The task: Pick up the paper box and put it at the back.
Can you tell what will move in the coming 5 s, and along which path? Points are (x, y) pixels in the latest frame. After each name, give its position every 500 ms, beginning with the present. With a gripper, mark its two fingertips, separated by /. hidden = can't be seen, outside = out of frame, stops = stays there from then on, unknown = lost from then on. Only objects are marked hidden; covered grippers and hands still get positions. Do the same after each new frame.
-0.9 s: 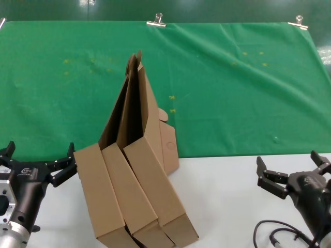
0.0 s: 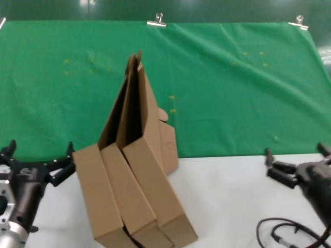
brown cardboard box: (157, 160) (157, 160) (157, 160) (157, 160) (157, 160) (157, 160) (191, 131) (269, 56) (298, 44) (286, 78) (279, 91)
brown cardboard box: (109, 168) (107, 168) (105, 168) (102, 167) (102, 167) (102, 167) (102, 167) (102, 167) (102, 167) (107, 168) (111, 168)
left gripper: (13, 141)/(70, 143) (23, 138)/(64, 139) (33, 136)/(57, 136) (42, 133)/(51, 133) (44, 133)/(49, 133) (44, 133)/(49, 133) (44, 133)/(49, 133) (38, 133)/(54, 134) (28, 135)/(62, 136) (18, 139)/(69, 140) (13, 142)/(72, 143)
right gripper: (267, 149)/(319, 144) (246, 182)/(282, 163) (224, 215)/(245, 182) (203, 247)/(208, 201) (182, 247)/(187, 217) (181, 241)/(188, 226) (211, 209)/(217, 206) (260, 105)/(265, 106) (287, 93)/(290, 90) (288, 129)/(290, 124) (287, 133)/(289, 127)

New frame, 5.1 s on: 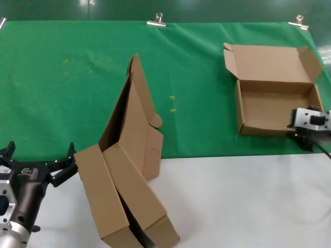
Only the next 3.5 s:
right gripper: (287, 134)/(288, 127) (299, 136)/(304, 114) (323, 127)/(330, 106) (312, 128)/(330, 124) (303, 147)/(330, 152) (294, 148)/(329, 161) (283, 151)/(325, 164) (273, 153)/(321, 161)

